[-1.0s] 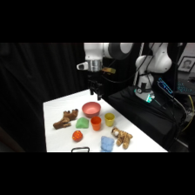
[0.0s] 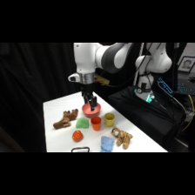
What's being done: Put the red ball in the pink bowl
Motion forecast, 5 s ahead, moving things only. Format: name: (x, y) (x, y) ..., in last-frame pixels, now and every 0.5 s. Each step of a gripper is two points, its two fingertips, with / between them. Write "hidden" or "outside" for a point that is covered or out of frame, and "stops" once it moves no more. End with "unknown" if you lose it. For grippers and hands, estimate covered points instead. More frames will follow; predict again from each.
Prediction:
red ball with yellow spots: (77, 136) (77, 136) (77, 136) (77, 136) (77, 136) (77, 137) (77, 136) (75, 131) (73, 122) (78, 110) (82, 101)
black two-finger gripper: (93, 111)/(86, 103) (83, 121)/(78, 112) (78, 131)/(74, 122) (78, 136)/(75, 128) (81, 140)/(77, 132) (80, 139)/(78, 134) (79, 137)/(77, 133) (77, 133)/(75, 129) (75, 124)/(73, 120) (80, 112)/(78, 109) (84, 103)/(82, 99)

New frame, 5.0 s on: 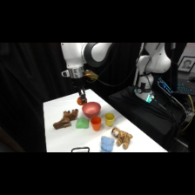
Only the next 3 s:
red ball with yellow spots: (82, 101) (84, 98) (87, 98) (89, 101) (92, 105) (92, 108) (93, 111)
black two-finger gripper: (84, 103)/(82, 99) (86, 99)/(84, 96) (88, 100)/(87, 97) (91, 103)/(89, 100) (93, 106)/(91, 103) (93, 105)/(91, 101) (92, 104)/(90, 98)

